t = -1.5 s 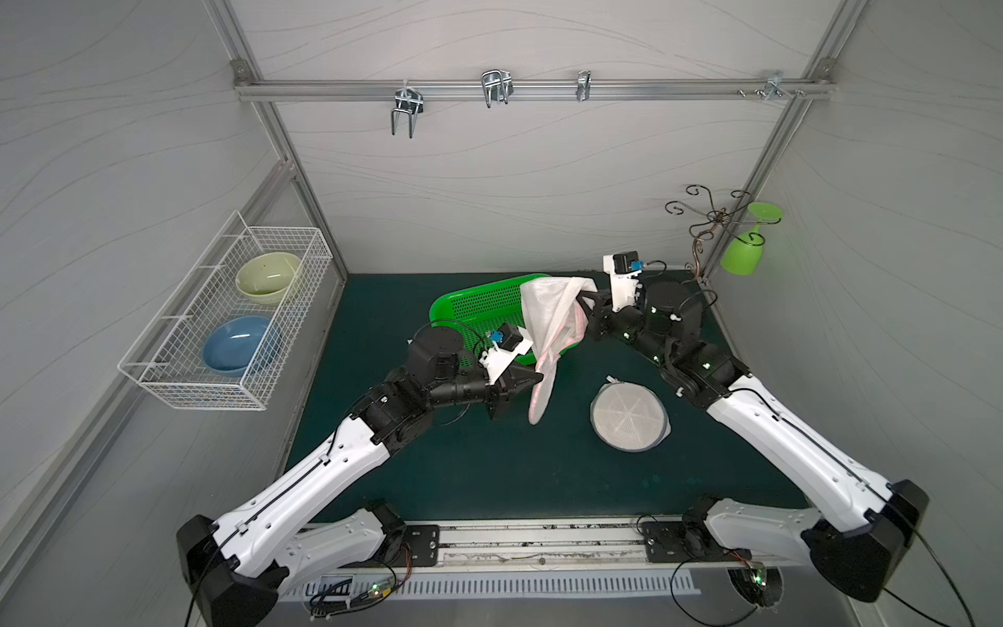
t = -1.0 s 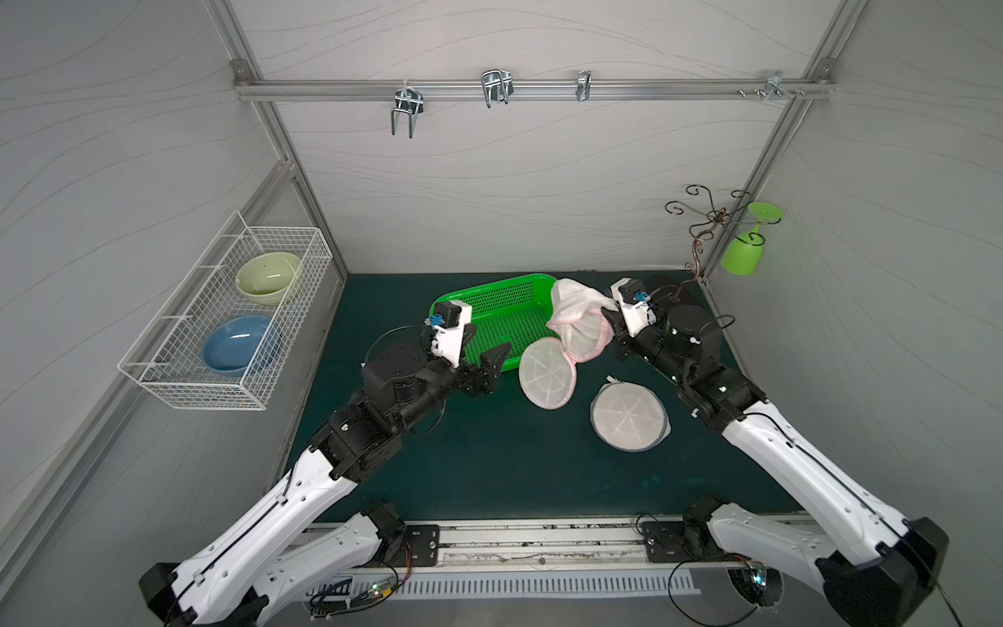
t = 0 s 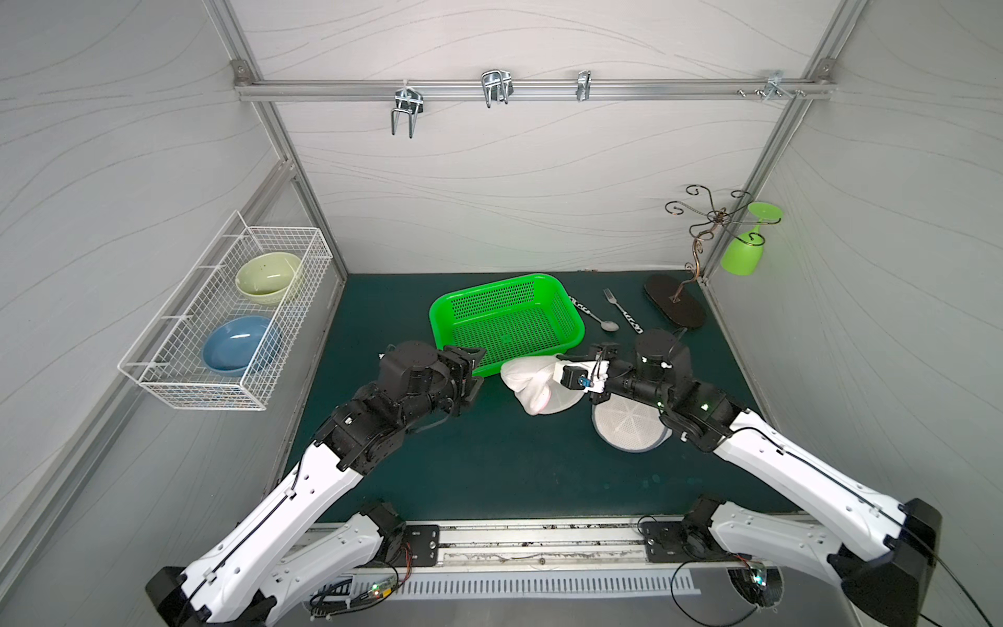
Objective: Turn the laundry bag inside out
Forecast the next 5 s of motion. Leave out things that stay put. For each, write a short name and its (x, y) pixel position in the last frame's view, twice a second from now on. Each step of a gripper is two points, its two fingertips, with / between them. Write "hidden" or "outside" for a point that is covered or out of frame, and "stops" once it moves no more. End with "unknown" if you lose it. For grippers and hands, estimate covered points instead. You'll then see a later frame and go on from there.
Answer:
white mesh laundry bag with pink trim: (542, 384) (527, 379) (511, 373) (505, 364) (512, 349) (520, 334) (526, 332) (527, 347) (528, 381) (539, 399) (546, 395)
left gripper: (486, 353)/(481, 379) (486, 342)/(482, 361) (487, 332)/(482, 343) (490, 320)/(485, 326) (496, 304)/(492, 310) (502, 288)/(499, 295) (505, 288)/(502, 294) (515, 311)/(513, 317) (531, 359)/(531, 365) (537, 384)/(537, 390) (527, 370)/(522, 380)
right gripper: (555, 371)/(556, 379) (564, 367)/(572, 381) (573, 362)/(588, 383) (574, 359)/(591, 381) (565, 358)/(574, 373) (555, 358)/(558, 365) (577, 349)/(586, 365) (601, 346)/(606, 371) (598, 356)/(593, 382) (576, 372)/(576, 389) (570, 373)/(570, 380)

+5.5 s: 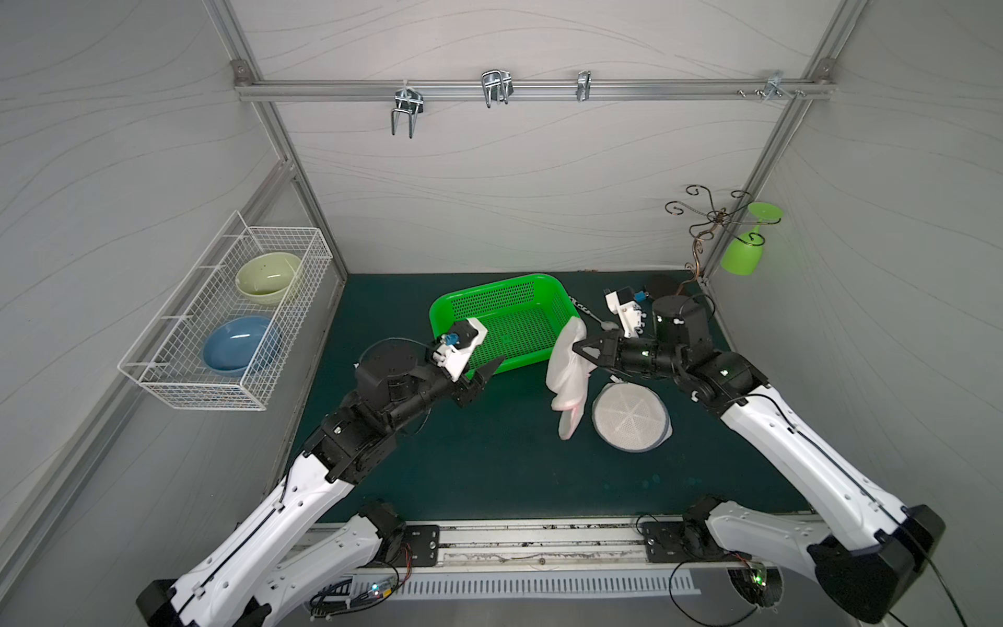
white mesh laundry bag with pink trim: (569, 373) (556, 364) (559, 365) (553, 350) (547, 335) (557, 338) (558, 341) (558, 342) (552, 343) (545, 348) (546, 354)
left gripper: (505, 356)/(489, 378) (541, 368)/(536, 389) (555, 356)/(556, 375) (535, 342)/(535, 355) (516, 329)/(514, 335) (522, 332)/(521, 338) (523, 335)/(522, 341) (503, 342)/(494, 359) (515, 360)/(509, 383) (545, 372)/(546, 388) (549, 371)/(547, 379)
right gripper: (572, 343)/(574, 350) (566, 334)/(567, 340) (559, 331)/(561, 337) (584, 342)/(584, 350) (608, 354)/(607, 364) (585, 364)/(584, 374) (577, 345)/(578, 351) (579, 339)/(580, 346) (575, 341)/(576, 347) (568, 345)/(569, 351) (566, 347)/(567, 353)

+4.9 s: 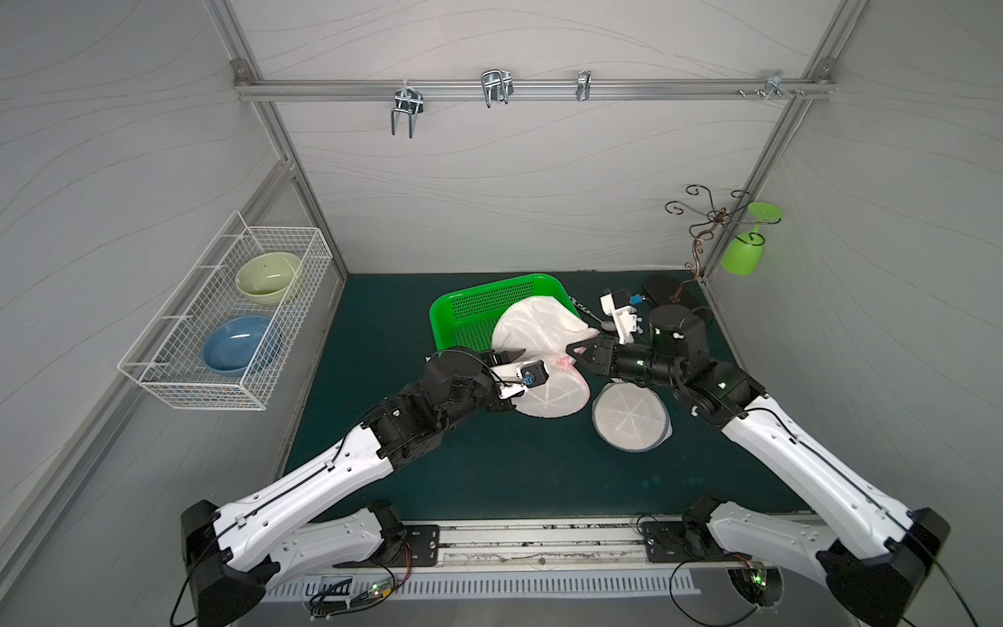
white mesh laundry bag with pink trim: (545, 353) (550, 362) (548, 380) (545, 389) (546, 391) (546, 393) (549, 388) (560, 383) (574, 400) (559, 406) (555, 398)
left gripper: (549, 371)/(547, 379) (550, 368)/(548, 376) (540, 366)/(538, 373) (535, 371)/(533, 377) (537, 377)/(535, 383) (538, 379)/(536, 385) (534, 383)/(533, 389) (533, 389)/(533, 395) (558, 392)/(567, 397) (565, 387)/(570, 393) (567, 380)/(570, 386)
right gripper: (566, 346)/(567, 353) (566, 349)/(567, 355) (588, 351)/(589, 359) (591, 360)/(591, 371) (575, 366)/(576, 377) (569, 368)/(571, 375) (583, 366)/(585, 372) (603, 361)/(604, 368) (594, 361)/(596, 367) (578, 362)/(580, 369) (570, 361)/(572, 368)

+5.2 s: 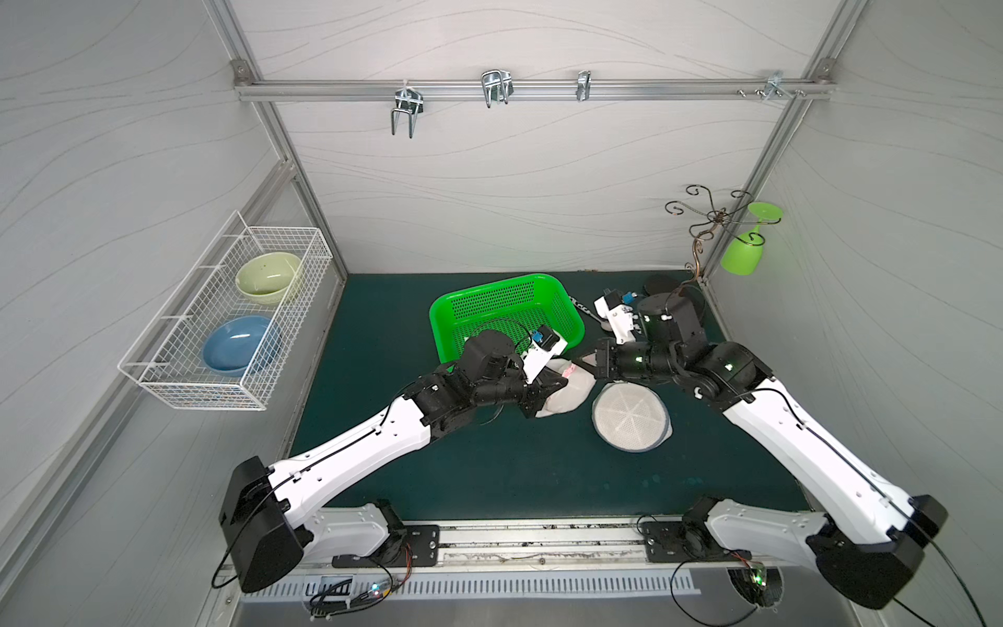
white mesh laundry bag with pink trim: (559, 387) (571, 388) (625, 381) (549, 408) (566, 384) (568, 384) (570, 384) (568, 390) (610, 387) (567, 408) (576, 390)
right gripper: (572, 359)/(574, 365) (610, 358)/(611, 364) (599, 357)/(600, 364) (578, 367)/(583, 375) (567, 364)/(572, 371) (611, 352)/(612, 359) (607, 354)/(608, 360) (597, 357)/(598, 363) (596, 354)/(599, 361) (576, 364)/(579, 370) (585, 355)/(588, 361)

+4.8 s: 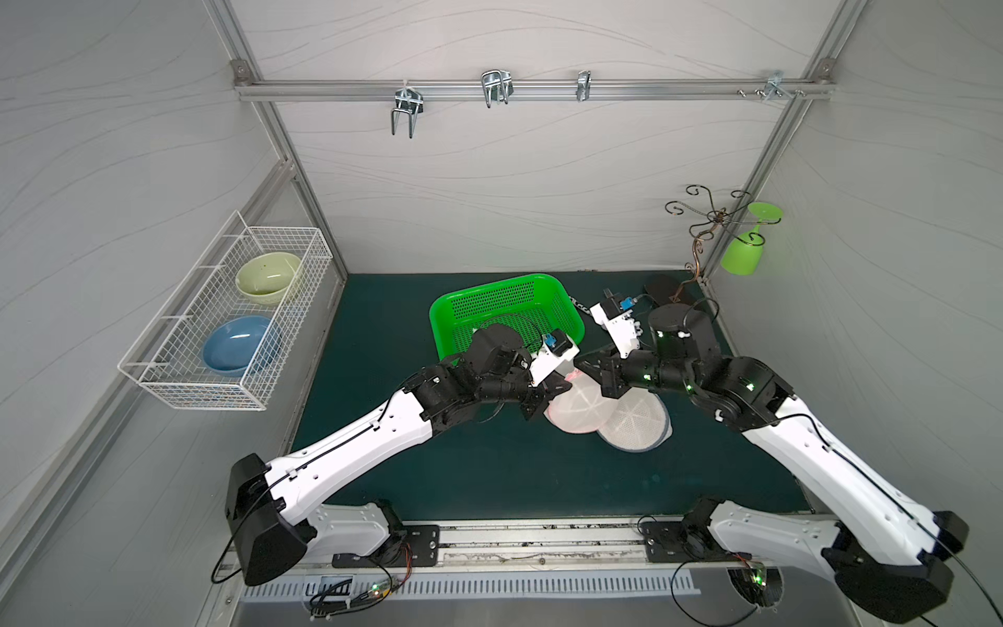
white mesh laundry bag with pink trim: (577, 397) (576, 383) (575, 385) (574, 392) (561, 385) (553, 406) (549, 437) (547, 454) (543, 456) (528, 447) (525, 441)
left gripper: (569, 381)/(572, 387) (568, 379)/(571, 385) (566, 377)/(568, 383) (562, 375)/(564, 381) (558, 372)/(559, 379) (555, 389)/(556, 395) (553, 412)/(552, 419) (548, 427)/(546, 433) (541, 425)/(537, 432) (520, 400)/(500, 427) (470, 370)/(463, 401)
right gripper: (572, 359)/(575, 365) (600, 350)/(602, 357) (615, 351)/(616, 357) (616, 360)/(617, 366) (614, 360)/(615, 372) (603, 373)/(599, 392) (586, 392)/(579, 418) (563, 416)/(563, 434) (553, 427)/(551, 434) (533, 425)/(531, 432) (530, 409)/(527, 415)

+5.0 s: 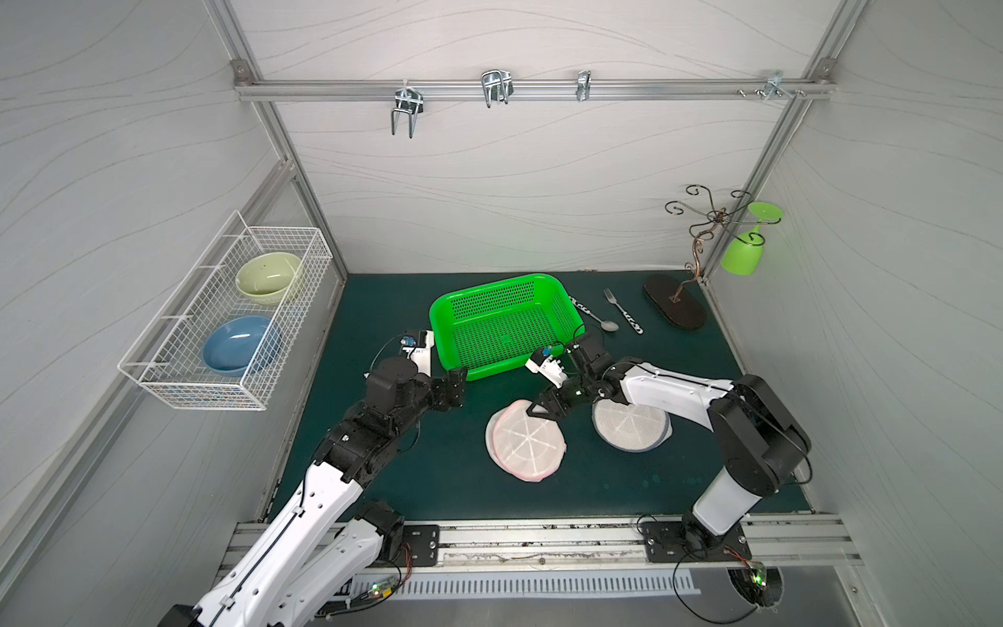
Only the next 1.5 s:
left gripper: (467, 368)/(461, 400) (426, 375)/(425, 397) (417, 386)/(417, 406) (422, 375)/(422, 395)
right gripper: (530, 408)/(527, 414) (646, 339)/(649, 359) (646, 364)/(649, 382) (630, 359)/(633, 378)

